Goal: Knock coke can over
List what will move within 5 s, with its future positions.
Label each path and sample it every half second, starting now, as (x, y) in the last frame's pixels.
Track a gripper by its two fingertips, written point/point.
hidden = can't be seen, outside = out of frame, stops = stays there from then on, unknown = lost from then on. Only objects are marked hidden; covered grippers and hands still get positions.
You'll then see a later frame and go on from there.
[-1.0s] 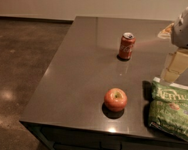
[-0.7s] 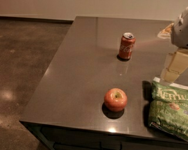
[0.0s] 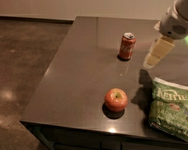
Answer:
red Coca-Cola can: (127, 46) (127, 46) (127, 46) (127, 46) (127, 46) (127, 46) (127, 44) (126, 40) (124, 39) (121, 40) (118, 43)
robot gripper: (147, 67)/(155, 27) (135, 52)/(152, 23) (128, 48)/(148, 25) (124, 47)/(143, 27) (120, 48)/(139, 29) (119, 46)/(133, 32) (120, 44)/(127, 37) (119, 40)/(125, 33) (117, 40)/(123, 33) (114, 43)/(119, 35) (112, 46)/(117, 38)

